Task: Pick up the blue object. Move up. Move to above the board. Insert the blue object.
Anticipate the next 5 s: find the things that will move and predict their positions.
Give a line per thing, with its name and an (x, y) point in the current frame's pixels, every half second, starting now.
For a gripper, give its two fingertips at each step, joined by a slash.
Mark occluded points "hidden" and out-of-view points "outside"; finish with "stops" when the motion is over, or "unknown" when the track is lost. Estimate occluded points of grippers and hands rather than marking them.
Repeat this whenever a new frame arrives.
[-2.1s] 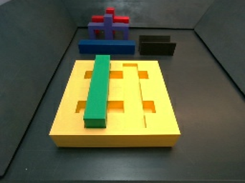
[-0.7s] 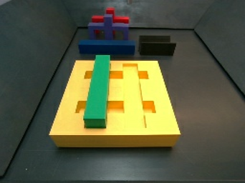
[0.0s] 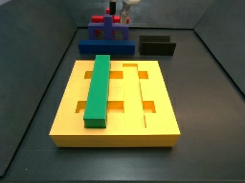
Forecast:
long blue block: (107, 47) (107, 47) (107, 47) (107, 47) (107, 47) (107, 47) (107, 47) (107, 47) (108, 46) (107, 46) (107, 40)
white robot gripper: (123, 24)/(113, 14) (113, 32)/(108, 21) (105, 40)/(105, 28) (101, 44)/(102, 33) (98, 48)/(100, 36) (97, 49)/(99, 38) (96, 51)/(98, 40) (97, 50)/(98, 42) (98, 48)/(98, 44) (97, 48)/(97, 44) (97, 43)/(97, 38)

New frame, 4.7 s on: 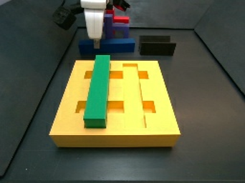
long blue block: (107, 46) (107, 37) hidden hidden hidden hidden hidden hidden hidden hidden (122, 50)
white robot gripper: (97, 48)/(97, 44) (97, 39)/(97, 35) outside outside outside outside outside outside outside outside (134, 52)/(109, 52)

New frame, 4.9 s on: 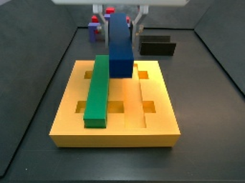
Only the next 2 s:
long blue block: (120, 44) (129, 72) (133, 86) (135, 91) (136, 94)
white robot gripper: (133, 47)/(107, 47) (140, 76)/(117, 76) (144, 90)/(122, 90) (146, 95)/(123, 96) (147, 98)/(124, 99)

